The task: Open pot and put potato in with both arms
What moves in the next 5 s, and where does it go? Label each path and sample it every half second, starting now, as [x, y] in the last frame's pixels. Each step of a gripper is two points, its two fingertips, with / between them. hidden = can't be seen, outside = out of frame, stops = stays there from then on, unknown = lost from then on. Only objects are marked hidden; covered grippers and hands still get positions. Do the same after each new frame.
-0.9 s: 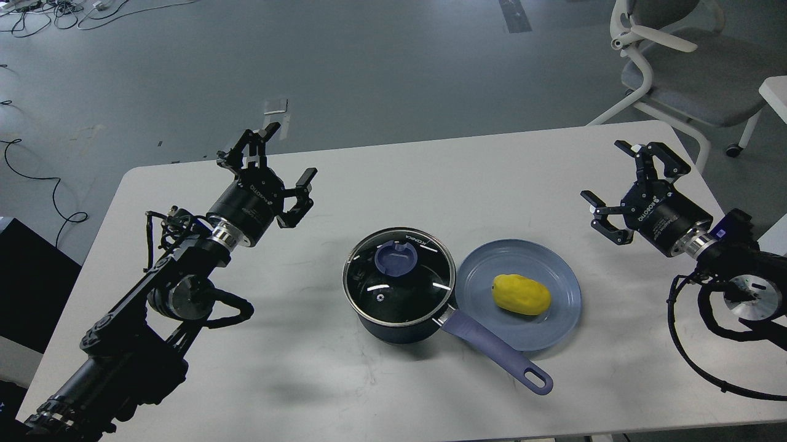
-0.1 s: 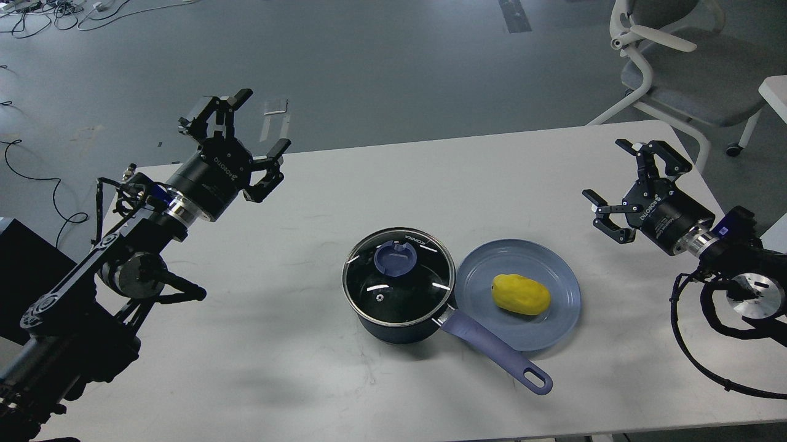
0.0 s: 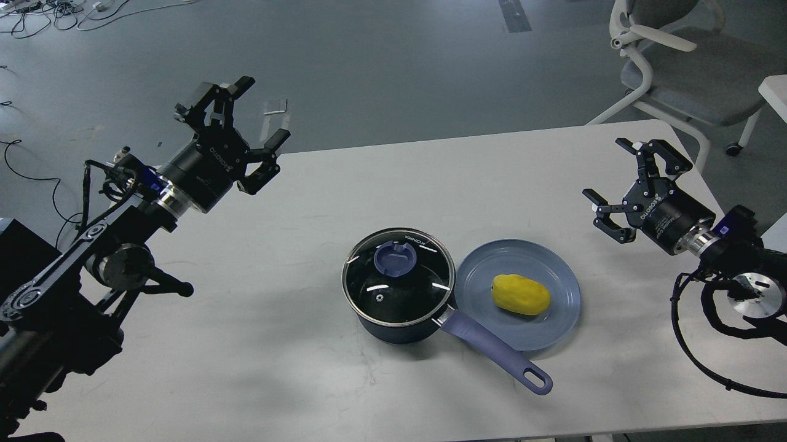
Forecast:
glass lid with blue knob: [398, 276] [398, 276] [398, 276] [398, 276] [395, 271] [391, 265] [317, 252] [241, 268] [232, 300] [236, 306] [236, 306]
robot's left gripper: [249, 64]/[283, 114] [387, 171]/[360, 162] [421, 258]/[390, 218] [423, 267]/[393, 231] [423, 274]/[395, 243] [427, 261]/[409, 240] [342, 222]/[324, 202] [253, 254]/[232, 240] [252, 285]/[229, 271] [253, 292]/[218, 273] [250, 150]/[227, 160]
robot's right gripper: [622, 140]/[589, 186] [618, 148]/[588, 194] [613, 152]/[584, 198] [613, 154]/[583, 200] [612, 154]/[583, 201] [612, 155]/[583, 201] [613, 155]/[584, 201] [612, 154]/[583, 200] [612, 156]/[583, 202] [612, 156]/[583, 203] [591, 133]/[580, 181]

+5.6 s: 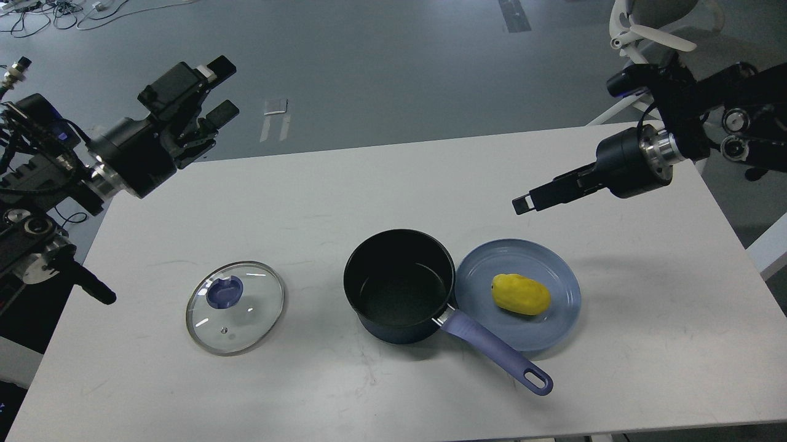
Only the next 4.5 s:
yellow potato: [521, 295] [521, 295] [521, 295] [521, 295] [507, 268] [426, 254] [410, 273] [404, 296] [397, 305] [395, 312]
robot's left gripper: [225, 55]/[232, 96] [231, 54]/[237, 96] [231, 50]/[238, 92] [228, 45]/[236, 88] [227, 44]/[235, 86] [230, 45]/[237, 88] [229, 45]/[237, 88] [232, 46]/[240, 88] [224, 38]/[234, 82] [232, 34]/[252, 83]
robot's right gripper: [518, 208]/[552, 195] [532, 285]/[555, 248] [505, 301]/[522, 261] [507, 309]/[515, 289] [492, 269]/[497, 259] [414, 260]/[420, 249] [393, 294]/[403, 274] [393, 293]/[413, 255] [397, 191]/[430, 170] [532, 47]/[527, 100]

